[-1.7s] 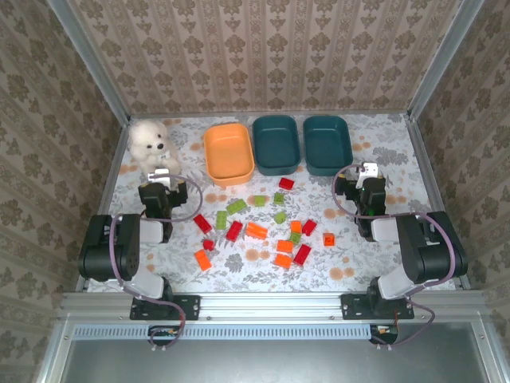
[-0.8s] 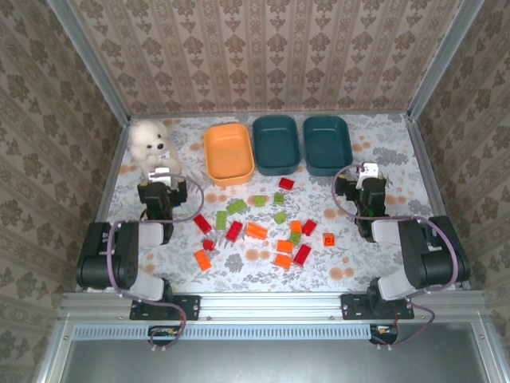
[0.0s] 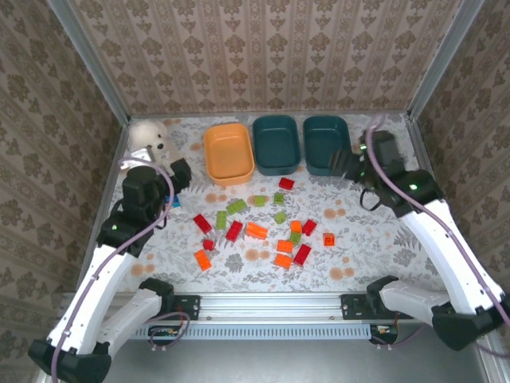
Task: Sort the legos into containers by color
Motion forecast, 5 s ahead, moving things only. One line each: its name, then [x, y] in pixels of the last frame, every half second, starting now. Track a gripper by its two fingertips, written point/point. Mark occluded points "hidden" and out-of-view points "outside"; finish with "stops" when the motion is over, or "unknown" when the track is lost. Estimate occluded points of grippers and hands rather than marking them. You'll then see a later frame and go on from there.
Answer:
small orange lego: [328, 239] [328, 239] [328, 239] [327, 214] [324, 179] [321, 155] [324, 157] [324, 157] [324, 157] [324, 157] hidden
long red lego: [202, 223] [202, 223] [202, 223] [202, 223] [202, 223] [202, 223] [202, 223] [202, 223] [202, 223] [202, 223] [211, 179]
robot's left gripper: [149, 174]/[179, 162] [207, 206]/[231, 204] [213, 208]/[236, 207] [214, 208]/[237, 207] [223, 178]/[247, 172] [226, 152]/[248, 141] [211, 165]/[234, 152] [186, 223]/[206, 209] [193, 226]/[208, 215] [199, 227]/[206, 221] [201, 180]/[208, 176]
robot's right gripper: [339, 159]/[368, 166] [321, 243]/[347, 242] [321, 241]/[339, 241] [326, 238]/[334, 238] [321, 161]/[329, 162] [319, 153]/[326, 154] [316, 148]/[330, 151] [269, 168]/[285, 165] [266, 214]/[283, 208] [266, 215]/[283, 210] [272, 199]/[291, 194]

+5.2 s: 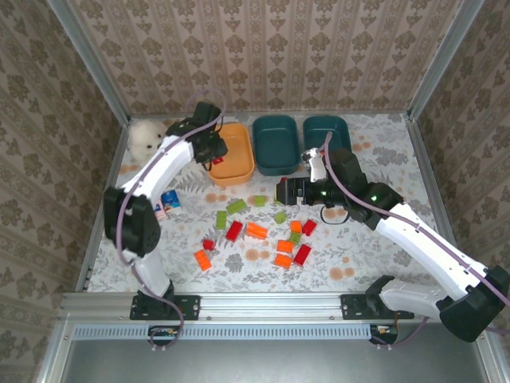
long red lego: [216, 156] [230, 156] stops
small green lego: [279, 198] [279, 198] [279, 198] [279, 198] [279, 198] hidden [279, 198] [279, 198] [279, 184] [273, 148] [273, 150]
robot's left gripper: [211, 156]/[218, 153] [226, 154]/[233, 152] [224, 163]/[236, 159] [222, 134]/[238, 128] [197, 151]/[216, 142] [182, 203]/[200, 192] [184, 203]/[202, 192] [186, 200]/[204, 189] [189, 195]/[207, 184] [200, 177]/[217, 166] [203, 177]/[221, 167]
robot's right gripper: [276, 190]/[296, 189] [284, 183]/[305, 184] [292, 190]/[314, 191] [297, 194]/[320, 194] [281, 210]/[302, 206] [272, 210]/[291, 204] [270, 199]/[288, 199] [274, 199]/[285, 199] [276, 184]/[284, 184] [271, 144]/[278, 145] [271, 149]/[280, 150]

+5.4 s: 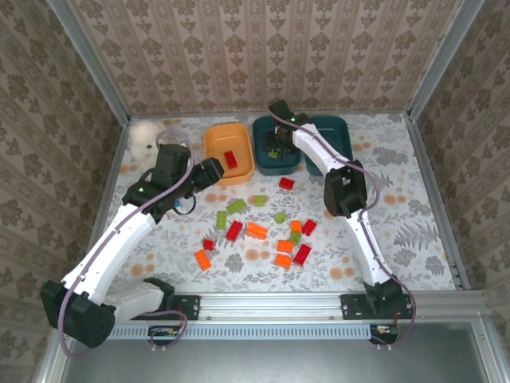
small red lego: [208, 245] [208, 245] [208, 245] [208, 245] [208, 245] [208, 245] hidden hidden [223, 171] stops
robot's left gripper: [200, 178]/[218, 168] [178, 183]/[196, 171] [177, 205]/[193, 194] [197, 230]/[214, 223] [197, 243]/[218, 240] [199, 246]/[217, 247] [205, 245]/[213, 246] [211, 190]/[220, 190] [219, 169]/[226, 168] [218, 175]/[229, 175] [217, 159]/[233, 157]
robot's right gripper: [269, 148]/[282, 149] [255, 135]/[270, 133] [253, 212]/[268, 205] [273, 210]/[288, 204] [282, 215]/[297, 210] [283, 215]/[298, 210] [283, 214]/[299, 210] [271, 198]/[288, 194] [270, 181]/[288, 180] [272, 178]/[290, 178] [262, 196]/[281, 191]

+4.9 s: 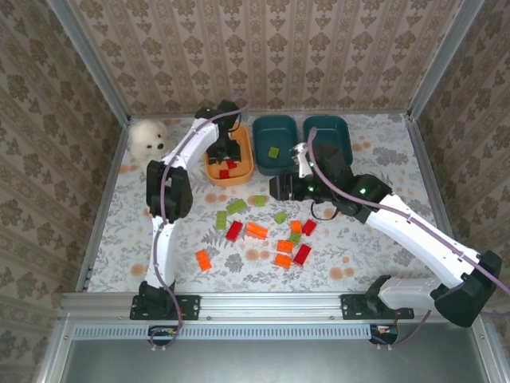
long orange lego: [202, 259] [202, 259] hidden hidden hidden hidden [329, 156] [332, 159] [330, 162] stops
robot's left gripper: [218, 164]/[233, 162] [161, 164]/[178, 154] [137, 216]/[155, 204] [140, 217]/[158, 207] [143, 218]/[161, 208] [185, 205]/[199, 196] [229, 185]/[244, 179] [231, 180]/[247, 173] [231, 179]/[246, 173] [238, 182]/[254, 178] [289, 208]/[303, 215]
robot's right gripper: [270, 186]/[289, 183] [213, 253]/[230, 240] [194, 269]/[213, 258] [199, 264]/[213, 257] [203, 258]/[211, 254] [267, 178]/[276, 178] [330, 154]/[337, 156] [333, 157]/[339, 159] [323, 158]/[333, 161] [319, 146]/[333, 149] [334, 176]/[350, 182]

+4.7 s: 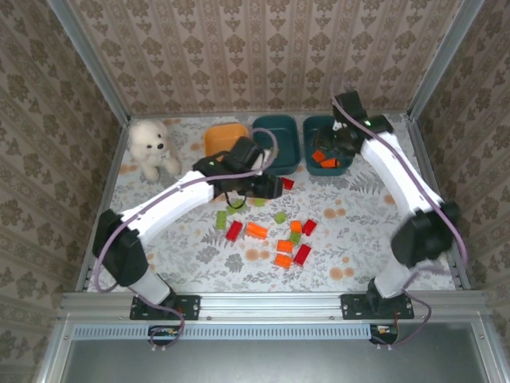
medium red lego: [308, 227] [308, 227] [308, 227] [307, 228] hidden [237, 160] [238, 169] [238, 173] stops
robot's left gripper: [263, 190]/[278, 191] [301, 217]/[315, 226] [303, 221]/[316, 230] [304, 225]/[312, 232] [294, 191]/[301, 195] [234, 153]/[242, 153] [234, 171]/[242, 171] [231, 173]/[244, 174] [199, 151]/[215, 146] [160, 205]/[176, 196] [150, 230]/[166, 220]
robot's right gripper: [319, 144]/[335, 148] [344, 186]/[360, 190] [341, 194]/[355, 198] [338, 194]/[352, 199] [334, 195]/[348, 199] [295, 198]/[312, 203] [277, 199]/[294, 201] [279, 198]/[296, 199] [245, 209]/[264, 204] [210, 223]/[226, 218] [208, 224]/[225, 221]

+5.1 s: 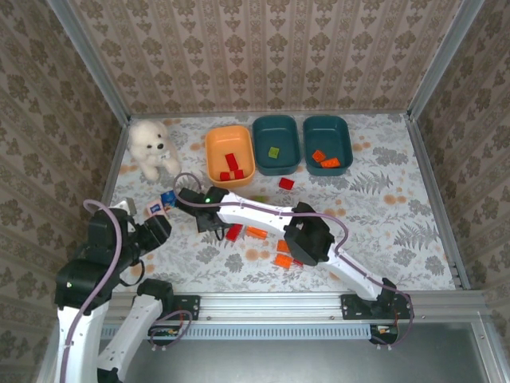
robot's left gripper: [148, 231]/[165, 221] [147, 232]/[163, 223] [148, 232]/[164, 223] [157, 233]/[173, 224] [196, 215]/[209, 208] [212, 195]/[226, 189] [212, 195]/[226, 189] [234, 209]/[249, 209] [291, 244]/[302, 252] [297, 252]/[308, 260] [298, 250]/[309, 258]
robot's right gripper: [208, 224]/[225, 221] [215, 224]/[229, 222] [219, 219]/[227, 218] [219, 208]/[226, 207] [271, 154]/[278, 155] [283, 162]/[290, 163] [275, 154]/[291, 156] [286, 156]/[303, 157] [338, 223]/[350, 224] [341, 230]/[352, 231] [342, 228]/[353, 229]

